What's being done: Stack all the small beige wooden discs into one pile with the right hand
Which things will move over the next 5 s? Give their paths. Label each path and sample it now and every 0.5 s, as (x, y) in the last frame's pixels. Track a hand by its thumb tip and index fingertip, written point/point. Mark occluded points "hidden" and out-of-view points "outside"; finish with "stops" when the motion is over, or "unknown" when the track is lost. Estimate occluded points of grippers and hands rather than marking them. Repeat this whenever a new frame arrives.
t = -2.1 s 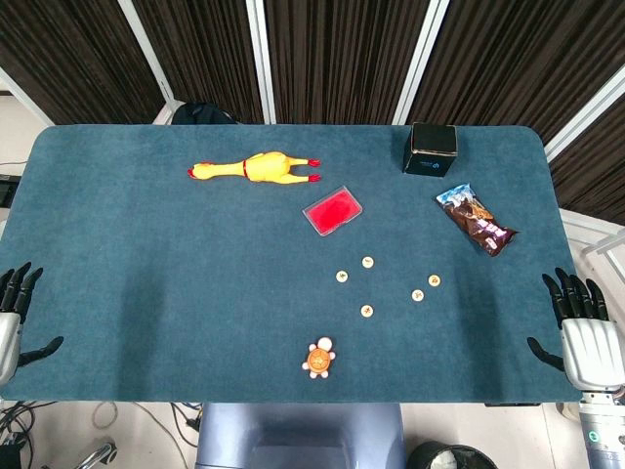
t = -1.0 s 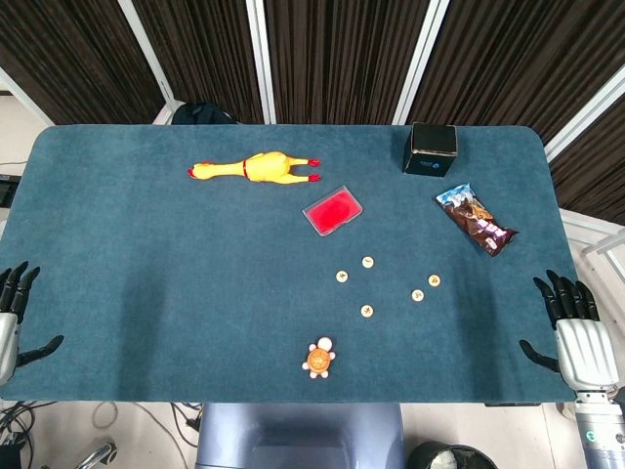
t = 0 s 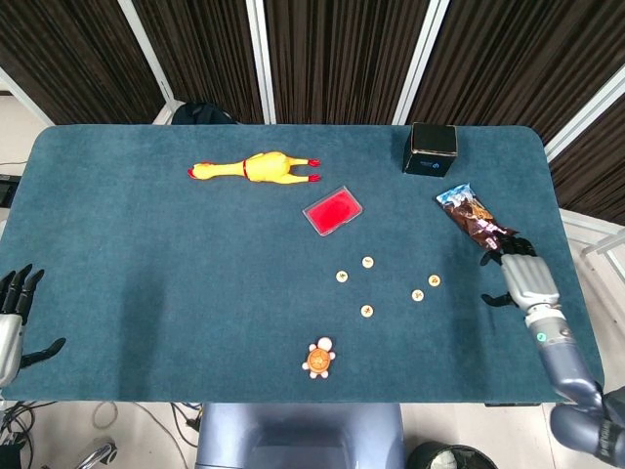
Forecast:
beige wooden disc: (434, 280) (434, 280) (434, 280) (434, 280) (434, 280) (434, 279) (433, 278) (429, 278) (425, 280) (423, 286) (421, 292)
right robot hand: (482, 296)/(481, 264) (454, 295)/(452, 265) (442, 291)/(441, 263) (434, 288)/(433, 264) (433, 287)/(433, 266) (433, 285)/(433, 270) (433, 284)/(434, 273) (430, 283)/(430, 272) (427, 286)/(426, 274) (425, 293)/(423, 280) (423, 299)/(421, 286)

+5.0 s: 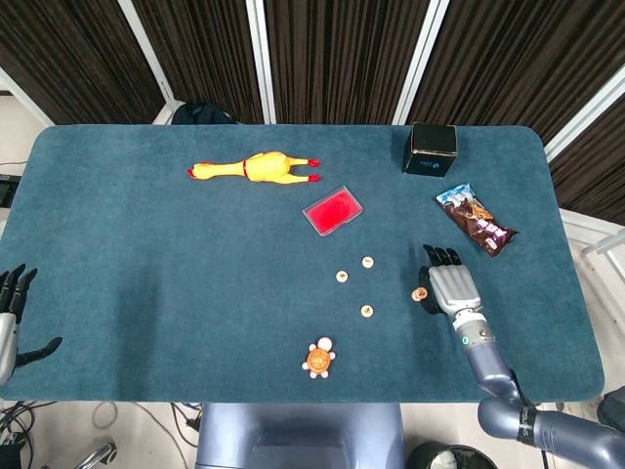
right robot hand: (423, 299)/(421, 286) (422, 301)/(420, 288) (422, 301)/(420, 288) (420, 301)/(418, 288) (420, 301)/(418, 288) (419, 301)/(418, 288) (418, 301)/(416, 287) (413, 305)/(409, 285) (391, 317)/(381, 289) (380, 326)/(371, 297) (371, 321)/(366, 299)

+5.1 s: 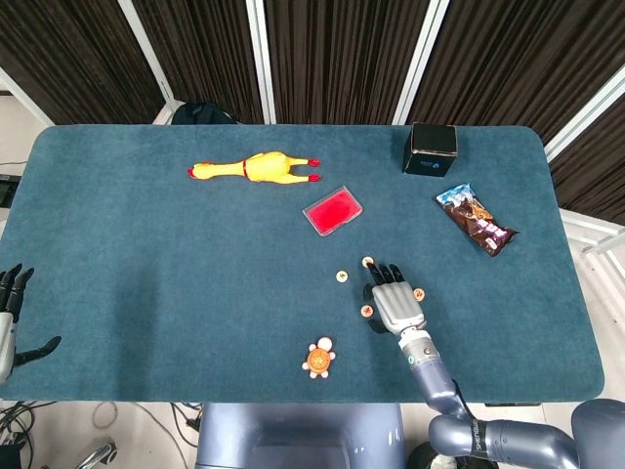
beige wooden disc: (366, 311) (366, 310) (365, 310) (372, 301) (402, 293) (418, 293) (418, 294) (419, 293) (421, 292) (421, 292) hidden
right robot hand: (369, 320)/(365, 300) (368, 317)/(366, 303) (367, 317)/(364, 304) (374, 308)/(371, 295) (403, 300)/(401, 287) (419, 300)/(418, 287) (419, 301)/(418, 287) (420, 300)/(418, 287) (421, 299)/(420, 286) (416, 299)/(413, 279) (394, 285)/(389, 258)

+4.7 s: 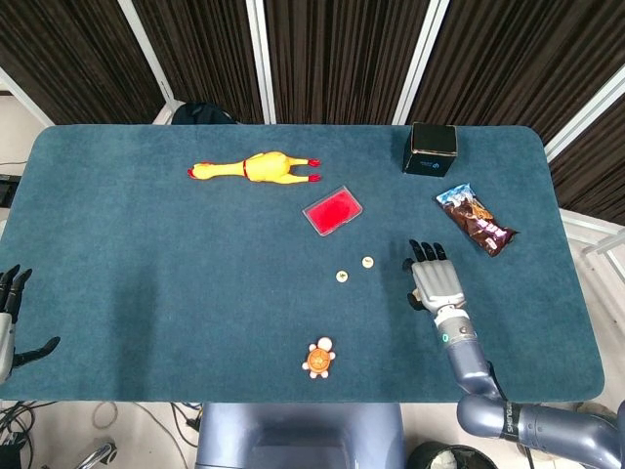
beige wooden disc: (367, 262) (367, 262) (367, 262) (367, 262) (367, 262) (367, 262) (367, 262) (368, 263) (365, 260) (376, 262) (403, 271)
right robot hand: (409, 294)/(403, 269) (384, 278)/(379, 251) (379, 272)/(376, 244) (373, 271)/(371, 246) (369, 269)/(368, 251) (367, 269)/(366, 254) (366, 269)/(366, 256) (368, 269)/(368, 257) (365, 267)/(365, 254) (376, 269)/(376, 256) (403, 278)/(403, 265)

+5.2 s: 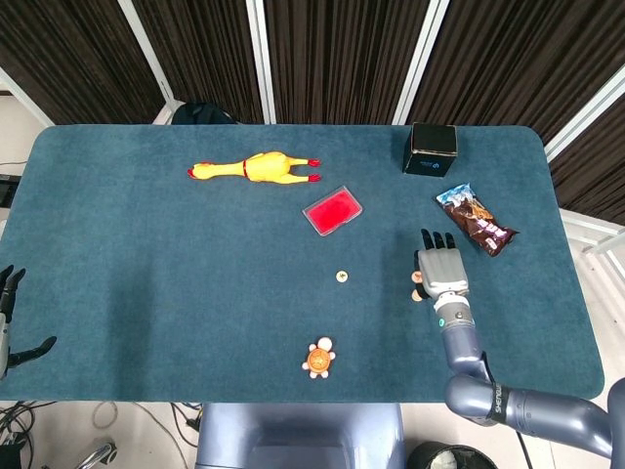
beige wooden disc: (417, 277) (425, 286) (421, 291) (421, 291) (421, 292) (422, 291) (422, 291) (422, 292) hidden (422, 292) (422, 292)
right robot hand: (417, 283)/(417, 271) (426, 293)/(425, 280) (422, 298)/(421, 284) (420, 298)/(420, 285) (420, 299)/(420, 286) (422, 298)/(421, 285) (423, 298)/(421, 284) (419, 297)/(415, 278) (397, 294)/(391, 263) (363, 292)/(359, 256) (350, 290)/(348, 259)

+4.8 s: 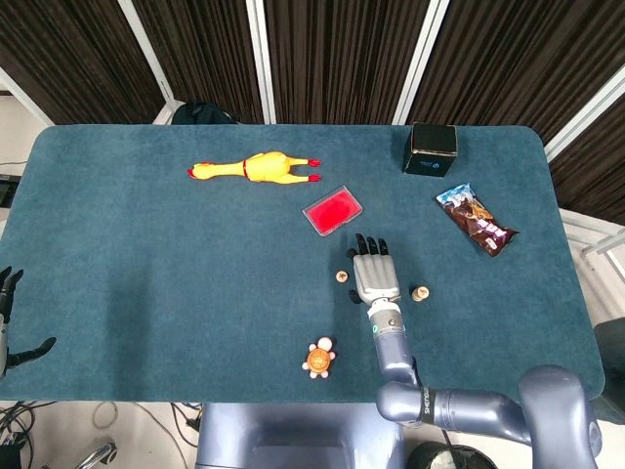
beige wooden disc: (342, 277) (342, 277) (342, 277) (342, 277) (342, 277) (341, 276) (350, 272) (382, 276) (404, 282) (416, 286) (422, 289)
right robot hand: (351, 291)/(348, 257) (349, 289)/(348, 261) (347, 288)/(347, 265) (344, 285)/(345, 268) (342, 283)/(343, 270) (341, 282)/(343, 270) (350, 278)/(351, 266) (382, 283)/(383, 271) (404, 289)/(406, 276) (417, 293)/(418, 280) (423, 296)/(424, 282)

